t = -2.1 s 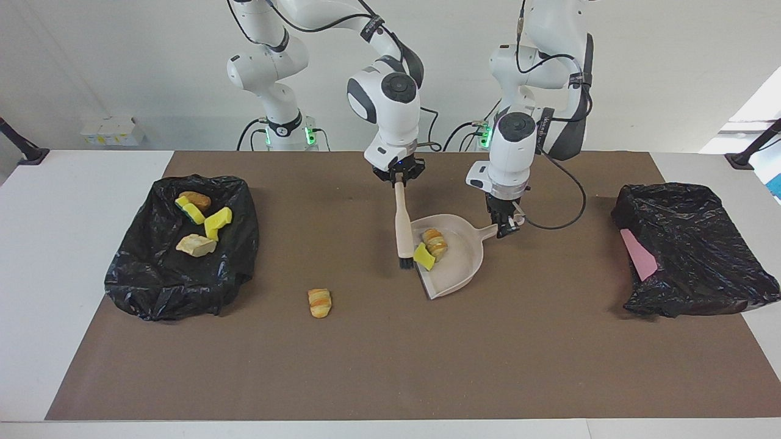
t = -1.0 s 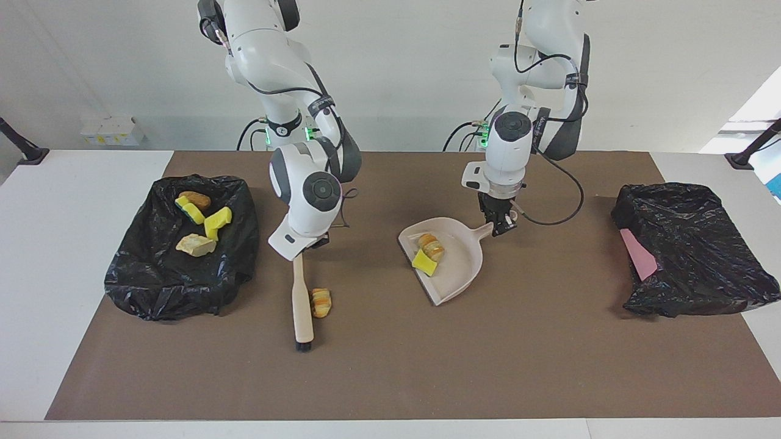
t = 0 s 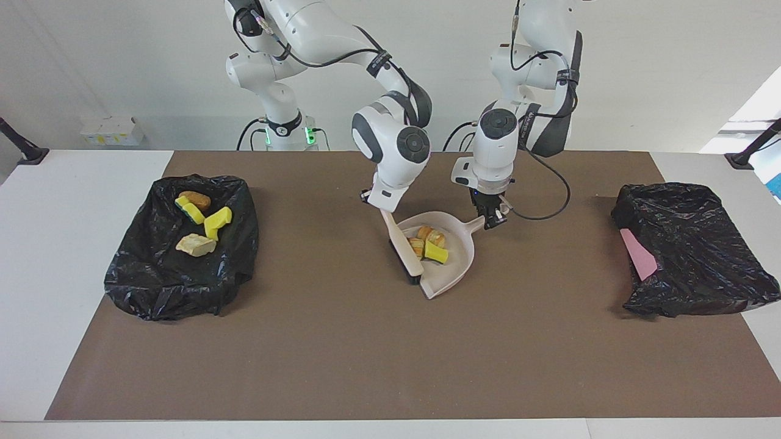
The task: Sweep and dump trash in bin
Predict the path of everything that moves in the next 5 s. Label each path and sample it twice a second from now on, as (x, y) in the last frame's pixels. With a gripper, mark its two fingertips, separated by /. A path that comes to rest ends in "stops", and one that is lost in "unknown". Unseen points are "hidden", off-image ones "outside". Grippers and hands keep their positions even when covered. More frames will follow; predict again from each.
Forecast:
beige hand brush: (402, 246) (409, 238) (402, 228) (412, 197) (415, 180) stops
pale pink dustpan: (438, 251) (440, 252) (464, 254) (514, 244) (578, 230) (641, 215) (689, 211) (714, 211) (745, 212) (749, 207) (701, 231)
striped bread piece: (416, 248) (429, 245) (448, 248) (494, 239) (556, 225) (617, 211) (661, 209) (677, 214) (655, 229) stops
golden bread roll: (432, 238) (442, 234) (466, 235) (514, 226) (578, 213) (639, 200) (683, 196) (698, 198) (680, 222) (679, 224) hidden
yellow sponge piece: (436, 252) (448, 251) (472, 253) (521, 246) (585, 234) (647, 219) (692, 214) (708, 217) (688, 241) (682, 246) hidden
robot's left gripper: (482, 220)/(488, 228) (482, 225)/(488, 233) (518, 234)/(523, 243) (566, 223)/(572, 232) (633, 210)/(640, 221) (709, 192)/(717, 201) (767, 180)/(776, 189) outside outside outside (752, 180)/(766, 187)
robot's right gripper: (368, 206)/(377, 203) (383, 194)/(392, 191) (388, 184)/(398, 183) (406, 158)/(414, 158) (406, 142)/(414, 142) (405, 146)/(413, 145) (402, 147)/(417, 146) (397, 151)/(423, 151) (366, 164)/(399, 166) (292, 170)/(331, 172) (238, 155)/(279, 163)

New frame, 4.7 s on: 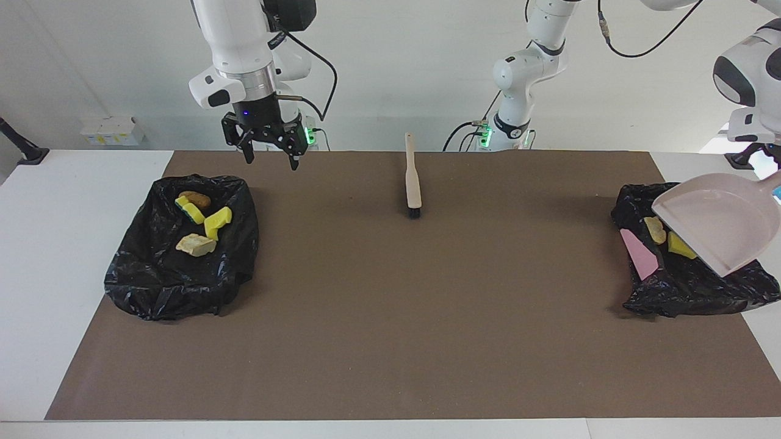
pale pink dustpan: (722, 221) (680, 240) (633, 252) (568, 258) (506, 266) (459, 273) (428, 287) (421, 290) stops
robot's left gripper: outside (713, 189)/(727, 196) (621, 196)/(635, 200) (535, 194)/(548, 196) (473, 205)/(485, 206) (427, 233)/(438, 233) (411, 244)/(425, 244) (441, 251)/(475, 247) (511, 250)/(547, 247) (570, 223)/(610, 224) (595, 181)/(636, 183)
robot's right gripper: (257, 163)/(298, 168) (225, 158)/(267, 167) (219, 161)/(260, 170) (215, 162)/(256, 172) stops

